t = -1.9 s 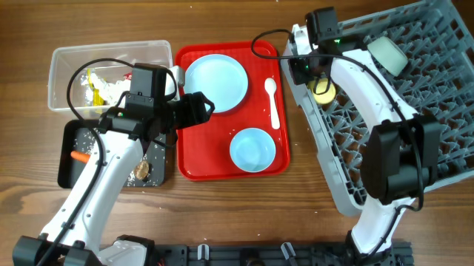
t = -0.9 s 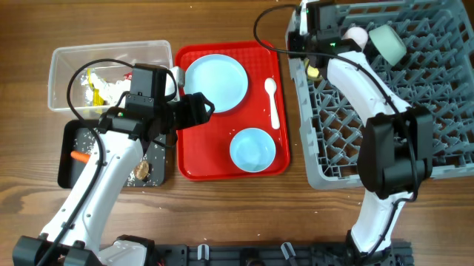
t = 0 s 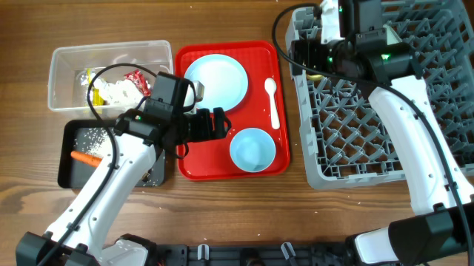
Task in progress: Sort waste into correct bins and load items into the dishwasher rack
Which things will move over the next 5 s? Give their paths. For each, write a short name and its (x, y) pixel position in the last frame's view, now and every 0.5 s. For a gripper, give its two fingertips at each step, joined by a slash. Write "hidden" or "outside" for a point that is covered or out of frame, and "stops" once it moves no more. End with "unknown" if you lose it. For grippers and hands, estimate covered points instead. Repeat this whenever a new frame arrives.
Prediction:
light blue bowl: (253, 150) (253, 150) (253, 150) (254, 146) (256, 142) (256, 135) (254, 127) (250, 123) (249, 122) (251, 119) (264, 103)
robot's left gripper: (196, 129)/(228, 125) (217, 139)/(221, 139) (223, 151)/(237, 150) (230, 152)/(235, 151) (233, 151)/(233, 151) (235, 130)/(235, 130) (229, 127)/(229, 127) (226, 123)/(226, 123) (226, 124)/(226, 124) (225, 123)/(226, 123) (215, 107)/(237, 108)
robot's right gripper: (289, 56)/(327, 50) (294, 79)/(323, 75) (295, 82)/(324, 78) (295, 85)/(325, 82) (294, 91)/(324, 88) (268, 102)/(292, 95) (259, 109)/(280, 100) (263, 120)/(283, 113) (264, 114)/(275, 110) (268, 111)/(268, 111) (275, 100)/(276, 100)

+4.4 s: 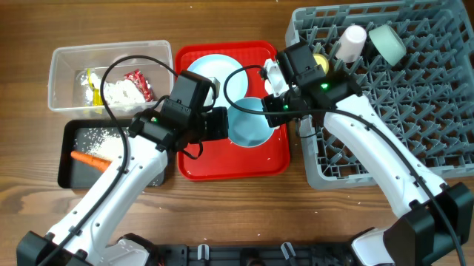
light blue bowl: (249, 122) (262, 106) hidden hidden (452, 83) (442, 82) (426, 80) (410, 95) (403, 104) stops
robot's left gripper: (225, 123)/(225, 123) (218, 114)/(237, 114) (198, 103)/(223, 104) (202, 110)/(225, 109) (201, 112)/(225, 111) (200, 114)/(224, 114) (200, 115)/(223, 115) (200, 115)/(223, 115) (200, 111)/(224, 111) (200, 99)/(221, 98) (184, 101)/(199, 95)
robot's right gripper: (268, 111)/(269, 111) (270, 106)/(271, 106) (366, 81)/(366, 81) outside (463, 92)/(463, 92) (450, 88)/(451, 88) (434, 89)/(435, 89) (392, 95)/(413, 96) (347, 76)/(387, 82) (333, 73)/(366, 81) (329, 80)/(361, 88)

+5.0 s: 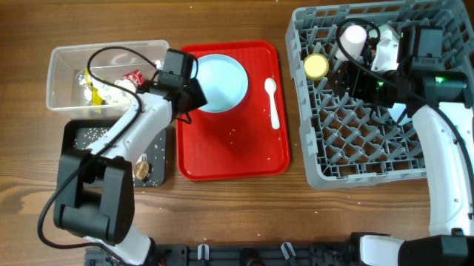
light blue plate: (216, 83) (216, 83) (216, 83) (216, 83) (216, 83) (216, 83) (216, 83) (221, 80) (228, 77) (258, 95) (259, 95)
clear plastic bin with wrappers: (109, 77) (109, 77) (96, 78) stops
robot's left gripper: (184, 101)/(199, 95) (182, 98)/(196, 96) (161, 97)/(175, 93) (177, 88)/(193, 83) (179, 78)/(195, 71) (179, 89)/(195, 83) (185, 97)/(198, 93) (194, 96)/(194, 96) (188, 77)/(188, 77) (219, 94)/(219, 94) (221, 94)/(221, 94)
robot's right gripper: (329, 80)/(361, 88) (329, 80)/(361, 88) (329, 80)/(361, 88) (329, 80)/(361, 88) (329, 81)/(361, 89) (328, 82)/(361, 91) (328, 82)/(361, 91) (329, 81)/(360, 89) (315, 75)/(338, 75) (284, 79)/(307, 74) (284, 86)/(292, 85)

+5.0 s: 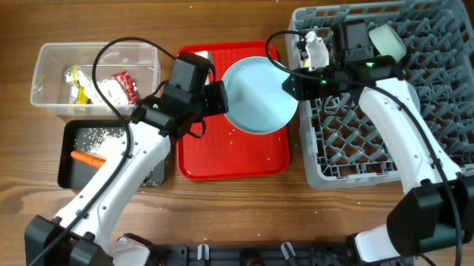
light blue plate: (259, 95) (257, 96) (320, 78) (371, 63) (375, 67) (370, 76) stops
robot's left gripper: (221, 94)/(221, 94) (216, 90)/(227, 89) (186, 78)/(203, 75) (184, 91)/(202, 87) (183, 93)/(201, 89) (183, 93)/(201, 89) (144, 88)/(170, 77) (138, 89)/(173, 74) stops
robot's right gripper: (284, 86)/(292, 85) (289, 86)/(289, 86) (354, 62)/(355, 62) (410, 68)/(410, 68) (423, 63)/(423, 63) (376, 67)/(398, 62) (290, 77)/(305, 76) (246, 93)/(259, 91) (261, 98)/(273, 98) (264, 100)/(276, 101) (262, 102)/(270, 103)

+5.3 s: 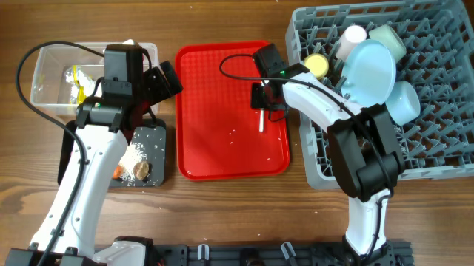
white plastic spoon: (262, 106) (302, 106) (342, 105) (343, 117) (335, 130) (333, 129) stops
robot's right gripper: (262, 103)/(263, 103) (261, 91)/(262, 91) (347, 90)/(348, 90) (345, 97)/(346, 97) (321, 105)/(358, 102) (312, 81)/(348, 86) (325, 47)/(364, 51) (379, 110)/(439, 100) (357, 127)/(393, 127) (333, 138)/(373, 133) (333, 138)/(373, 133)

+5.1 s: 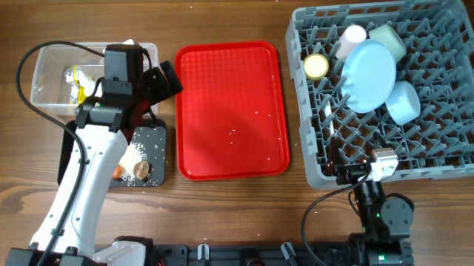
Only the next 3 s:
robot's left gripper: (138, 89)/(173, 74) (119, 83)/(159, 67) (133, 124)/(168, 121) (129, 131)/(161, 129) (123, 145)/(154, 137) (119, 146)/(150, 137) (119, 146)/(150, 137)

